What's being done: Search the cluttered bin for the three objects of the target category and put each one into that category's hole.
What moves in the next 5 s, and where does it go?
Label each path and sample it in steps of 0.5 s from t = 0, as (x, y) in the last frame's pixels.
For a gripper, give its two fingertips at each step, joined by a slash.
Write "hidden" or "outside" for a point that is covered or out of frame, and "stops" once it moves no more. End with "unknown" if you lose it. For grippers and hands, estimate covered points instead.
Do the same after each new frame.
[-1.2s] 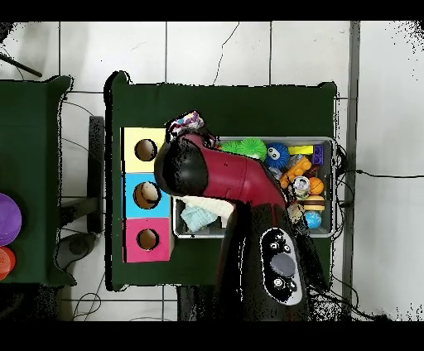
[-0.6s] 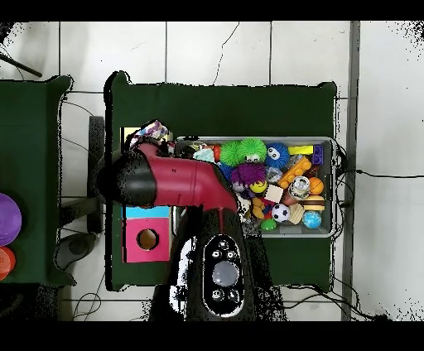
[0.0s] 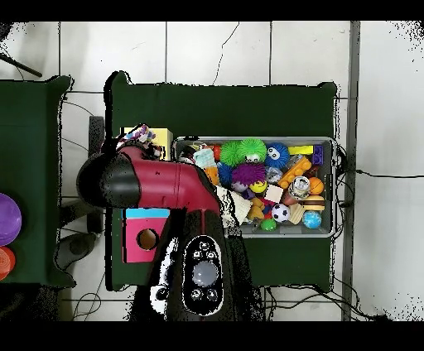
multicoloured patterned cloth: (138, 139) (140, 142) (143, 145) (144, 146) (143, 144) stops
gripper: (145, 141)/(145, 141) (147, 145)/(147, 145) (148, 148)/(148, 148) (150, 148)/(150, 148) (150, 147)/(155, 149) (146, 144)/(161, 148) (148, 141)/(163, 145) (153, 142)/(156, 143) (155, 142)/(155, 142) stops

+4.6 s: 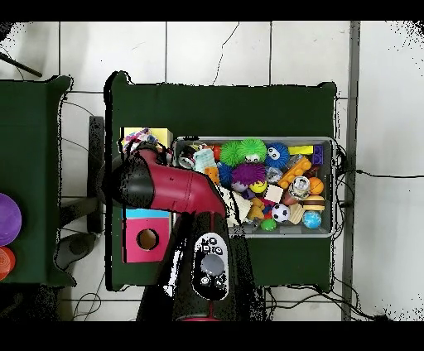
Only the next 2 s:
gripper: (157, 142)/(157, 142) (157, 141)/(157, 141) (155, 139)/(155, 139) (154, 136)/(154, 136) (141, 141)/(141, 141)

